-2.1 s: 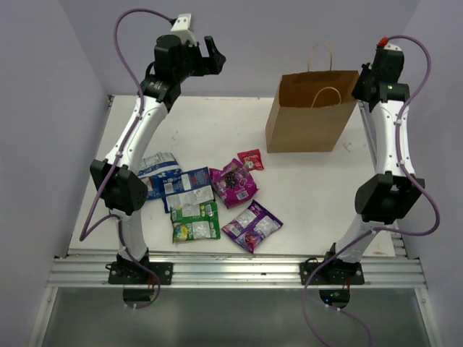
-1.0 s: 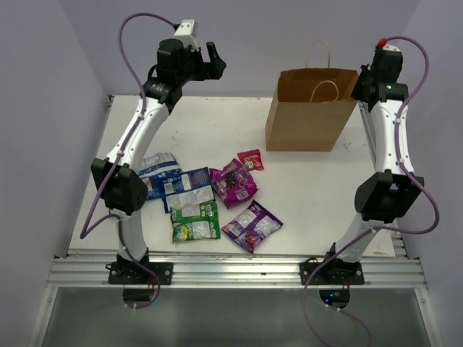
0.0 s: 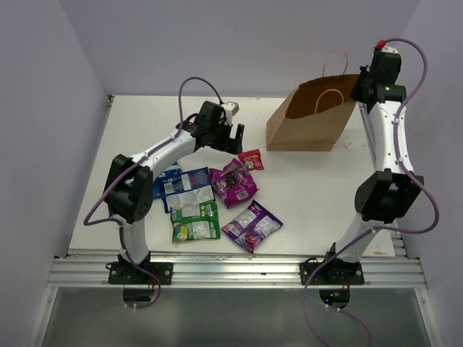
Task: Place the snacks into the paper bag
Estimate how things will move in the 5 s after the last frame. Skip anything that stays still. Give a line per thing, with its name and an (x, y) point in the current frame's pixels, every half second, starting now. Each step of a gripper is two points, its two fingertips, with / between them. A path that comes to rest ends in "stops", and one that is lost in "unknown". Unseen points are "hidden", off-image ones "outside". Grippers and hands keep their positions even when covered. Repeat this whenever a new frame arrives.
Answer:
brown paper bag: (313, 116) (312, 118) (310, 114) (309, 110) (308, 110) (308, 109) (304, 108) (297, 107) stops
magenta snack pouch: (234, 184) (233, 184) (233, 185) (233, 140) (258, 49) (285, 75) (290, 57) (300, 62) (291, 78) hidden hidden
robot's left gripper: (221, 145)/(241, 151) (222, 165)/(238, 171) (220, 175)/(230, 178) (227, 141)/(227, 141) (246, 31)/(246, 31) (275, 68)/(275, 68) (280, 42)/(280, 42) (291, 53)/(291, 53) (276, 54)/(289, 60) (237, 49)/(264, 59) (234, 128)/(253, 139)
robot's right gripper: (357, 95)/(357, 95) (353, 97)/(353, 97) (351, 97)/(351, 97) (351, 99)/(351, 99) (349, 103)/(349, 103) (348, 105)/(348, 105) (339, 104)/(339, 104) (328, 105)/(328, 105) (326, 106)/(326, 106) stops

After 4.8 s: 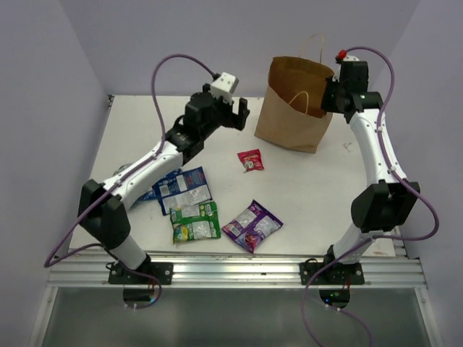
small red snack packet: (250, 160) (250, 160) (250, 160) (252, 160) (251, 110) (270, 79) (293, 83) hidden hidden hidden hidden
purple and white snack packet: (252, 226) (252, 226) (252, 226) (252, 226) (252, 226) (252, 226) (252, 226) (252, 226) (252, 226) (256, 226) (276, 184)
robot's left gripper: (226, 102)/(249, 112) (244, 133)/(261, 144) (244, 150)/(260, 160) (249, 160)/(252, 162) (242, 150)/(242, 150) (278, 53)/(278, 53) (284, 81)/(294, 89) (258, 92)/(276, 104) (240, 198)/(253, 213) (240, 217)/(256, 236) (250, 218)/(250, 218)
robot's right gripper: (323, 105)/(323, 105) (323, 105)/(323, 105) (323, 105)/(323, 105) (323, 105)/(323, 105) (323, 105)/(323, 105) (322, 105)/(322, 105) (321, 105)/(321, 105) (321, 105)/(321, 105) (321, 110)/(321, 110) (323, 115)/(323, 115) (322, 116)/(322, 116)

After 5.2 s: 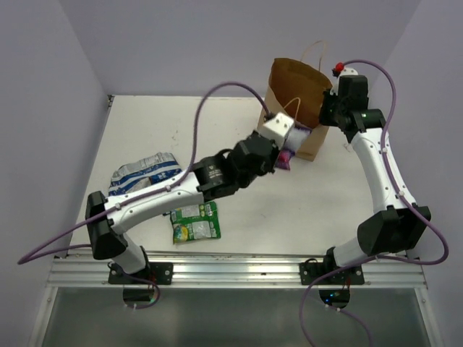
purple and white snack packet: (289, 145) (293, 83) (296, 104) (297, 111) (299, 118) stops
large blue and white striped chip bag: (145, 182) (145, 182) (145, 182) (145, 181) (145, 180) (150, 166) (210, 94) (276, 72) (288, 80) (296, 83) (300, 86)
robot's left gripper: (275, 146)/(276, 146) (303, 84)/(304, 84) (275, 72)/(301, 83) (183, 104)/(213, 107) (139, 163)/(163, 159) (154, 163)/(154, 163) (203, 49)/(203, 49) (286, 68)/(286, 68) (288, 65)/(288, 65) (304, 79)/(304, 79) (303, 76)/(303, 76)
robot's right gripper: (321, 116)/(321, 116) (319, 117)/(319, 117) (318, 118)/(318, 118) (317, 116)/(317, 116) (313, 118)/(313, 118) (314, 118)/(314, 118) stops

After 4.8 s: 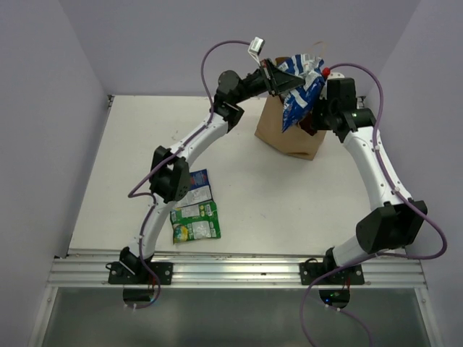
large blue and white striped chip bag: (302, 88) (297, 81) (293, 74) (293, 80) (287, 91) (285, 103) (287, 109) stops
dark blue snack packet with white label: (185, 190) (185, 190) (185, 190) (185, 190) (185, 190) (185, 190) (187, 188) (191, 185) (191, 185) (197, 186) (207, 177)
robot's left gripper: (305, 80)/(305, 80) (294, 70)/(294, 70) (287, 61)/(287, 61) (288, 73)/(288, 73) (294, 80)/(313, 86) (221, 85)/(250, 91) (171, 178)/(195, 177) (194, 182)/(201, 181) (200, 181)/(200, 181) (185, 184)/(209, 184) (197, 178)/(220, 177)

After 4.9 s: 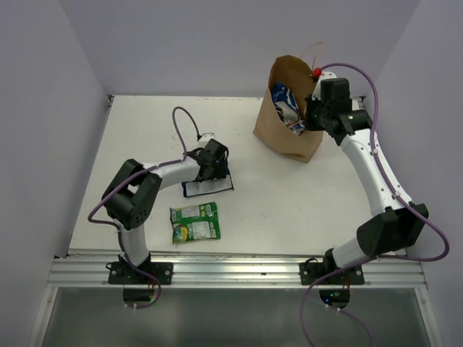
dark blue snack packet with white label: (206, 178) (213, 170) (242, 119) (276, 74) (292, 103) (292, 112) stops
green snack packet: (195, 222) (195, 222) (195, 222) (195, 222) (195, 222) (195, 222) (195, 222) (196, 224) (236, 171) (281, 111) (291, 92)
robot's left gripper: (195, 178)/(218, 178) (215, 175)/(219, 175) (218, 172)/(218, 172) (279, 66)/(279, 66) (294, 108)/(300, 110) (241, 73)/(267, 77) (177, 213)/(202, 217) (198, 223)/(200, 223) (268, 122)/(269, 122) (292, 84)/(293, 84) (286, 87)/(302, 91)

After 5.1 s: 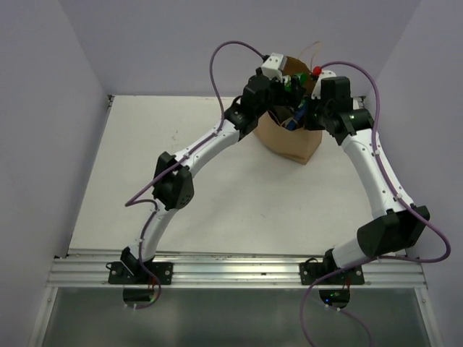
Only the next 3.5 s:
brown paper bag: (288, 111) (288, 111) (288, 111) (286, 114) (265, 152) (268, 165) (261, 168) (263, 171)
dark blue snack packet with white label: (293, 115) (292, 115) (292, 115) (290, 114) (275, 130) (287, 161) (278, 166) (283, 168)
green snack packet: (291, 91) (285, 102) (285, 103) (280, 105) (255, 141) (258, 166) (252, 170) (251, 171)
robot's left gripper: (282, 83)/(305, 89) (257, 54)/(284, 58) (253, 88)/(273, 92) (260, 95)/(260, 95) (249, 108)/(249, 108) (221, 143)/(221, 143) (212, 129)/(212, 129) (189, 106)/(223, 109)
robot's right gripper: (304, 121)/(304, 121) (303, 121)/(303, 121) (303, 121)/(303, 121) (303, 120)/(303, 120) (307, 125)/(307, 125) (296, 143)/(296, 143) (286, 144)/(286, 144) (303, 122)/(316, 120)

